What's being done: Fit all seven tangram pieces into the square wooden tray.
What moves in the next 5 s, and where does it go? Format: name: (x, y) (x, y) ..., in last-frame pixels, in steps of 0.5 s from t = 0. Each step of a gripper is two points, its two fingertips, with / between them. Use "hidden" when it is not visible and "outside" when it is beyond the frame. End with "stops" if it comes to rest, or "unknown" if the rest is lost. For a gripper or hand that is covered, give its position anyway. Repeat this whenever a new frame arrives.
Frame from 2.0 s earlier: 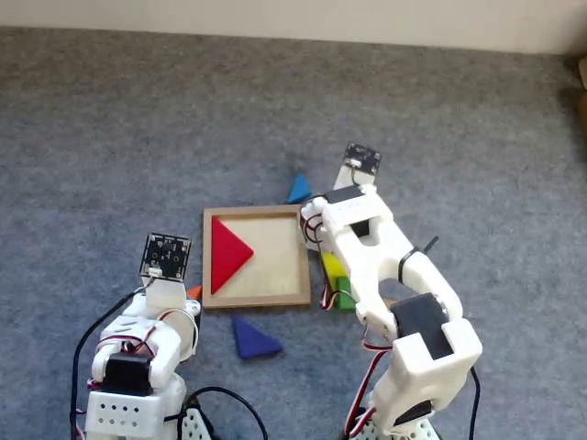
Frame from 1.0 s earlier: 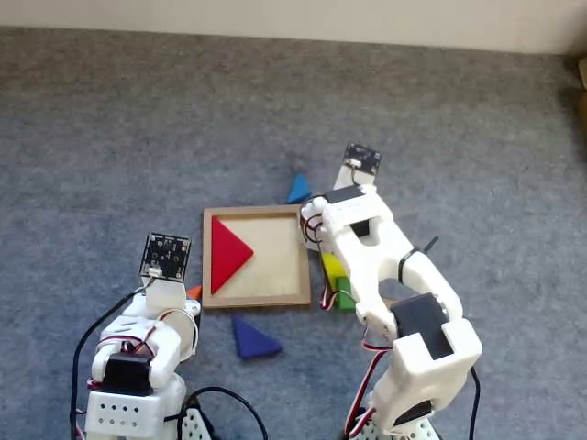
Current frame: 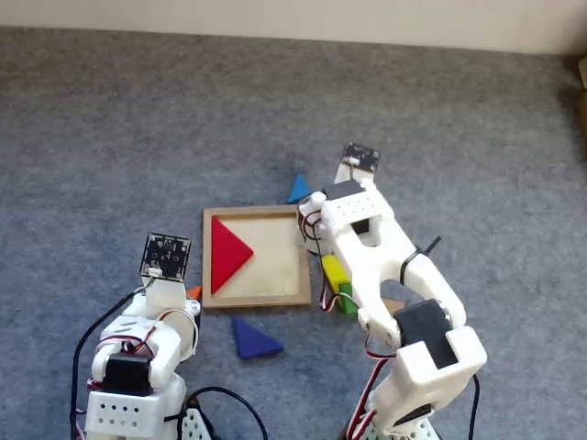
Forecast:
right gripper: (319, 256)/(359, 262) (317, 262)/(359, 267) (317, 262)/(359, 267) (319, 255)/(360, 259) (321, 246)/(361, 249) (321, 246)/(361, 247) (318, 250)/(360, 252) (316, 255)/(360, 256) (314, 262)/(359, 261) (316, 247)/(360, 248) (315, 251)/(360, 251)

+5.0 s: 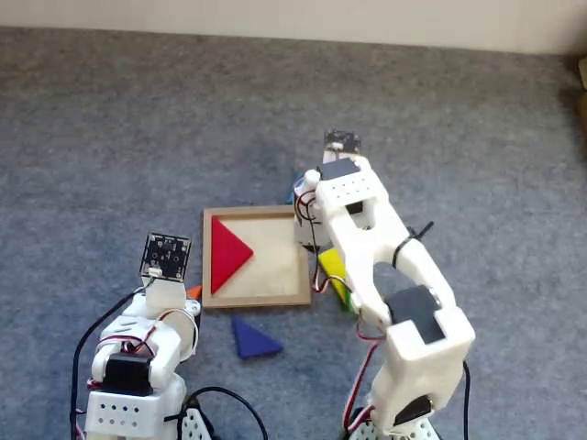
yellow large triangle: (345, 263) (344, 263) (345, 262) (348, 254) (350, 251) (353, 250) (353, 250) (353, 250) (353, 248) (353, 237) (353, 229)
right gripper: (315, 251)/(360, 251) (314, 257)/(359, 256) (311, 260)/(356, 257) (301, 250)/(345, 240) (311, 246)/(353, 243) (326, 245)/(364, 251) (330, 244)/(367, 252) (330, 243)/(367, 252) (330, 244)/(365, 251) (330, 245)/(361, 251) (327, 230)/(359, 237)

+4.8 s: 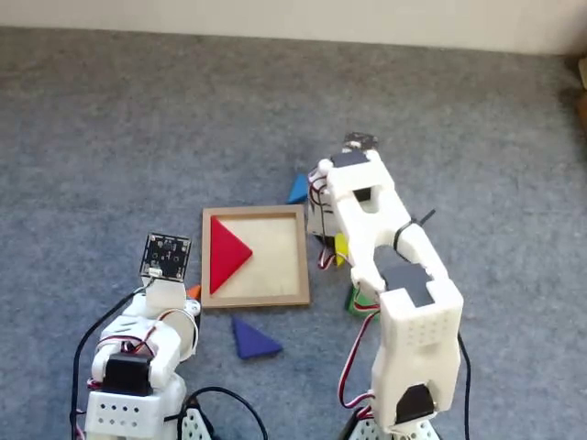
yellow large triangle: (353, 230) (352, 228) (351, 228) (351, 227) (354, 229) (340, 229) (314, 226) (292, 225) (275, 229) stops
right gripper: (331, 245)/(360, 249) (322, 207)/(358, 217) (324, 212)/(360, 224) (328, 215)/(363, 229) (333, 218)/(366, 232) (322, 224)/(351, 228) (300, 230)/(326, 217) (282, 240)/(294, 213) (270, 249)/(275, 219) (266, 243)/(278, 216) (265, 235)/(284, 212)

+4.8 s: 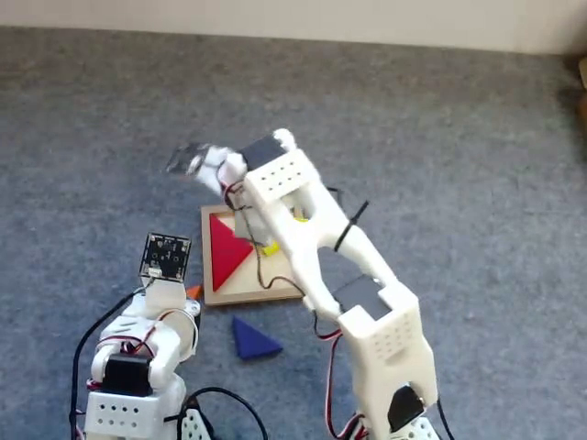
yellow large triangle: (276, 230) (271, 228) (266, 226) (260, 223) (257, 225) (256, 225) stops
right gripper: (264, 237)/(282, 213) (266, 231)/(288, 212) (268, 225)/(293, 211) (262, 224)/(286, 208) (258, 228)/(281, 210) (252, 241)/(274, 221) (272, 224)/(294, 208) (271, 230)/(291, 214) (277, 223)/(296, 210) (289, 208)/(311, 204) (290, 214)/(313, 211)

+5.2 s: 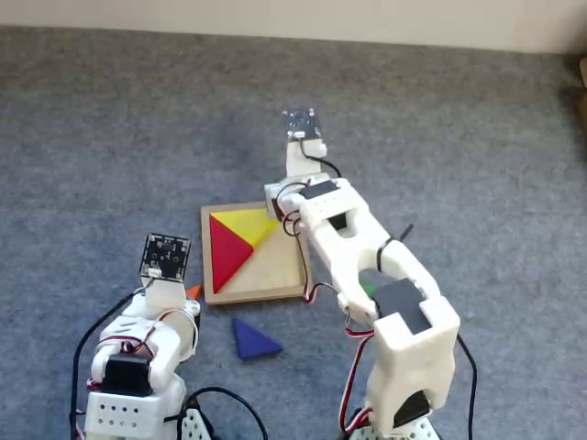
right gripper: (290, 214)/(313, 211) (289, 203)/(312, 201) (294, 205)/(317, 203) (309, 203)/(335, 201) (319, 211)/(343, 208) (325, 214)/(349, 210) (330, 217)/(355, 213) (331, 217)/(357, 213) (327, 213)/(354, 209) stops

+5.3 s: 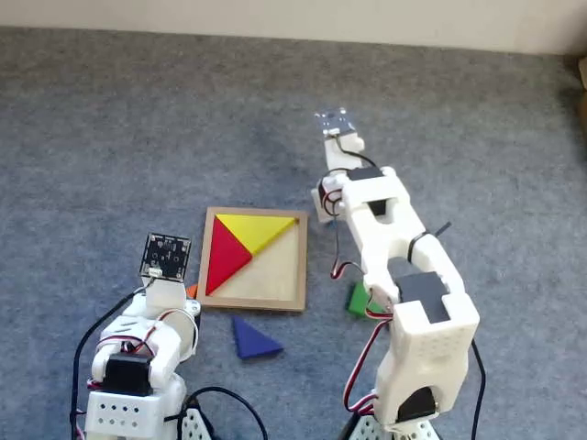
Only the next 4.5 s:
light blue small triangle: (334, 214) (336, 224) (337, 231) (339, 241) (337, 241) (337, 243) (338, 246) (337, 248) (337, 252) (337, 256)
right gripper: (327, 214)/(351, 208) (326, 225)/(349, 218) (327, 232)/(349, 226) (327, 243)/(350, 237) (325, 246)/(348, 241) (324, 249)/(348, 244) (326, 250)/(349, 244) (326, 252)/(348, 245) (325, 255)/(348, 248) (324, 257)/(347, 251)

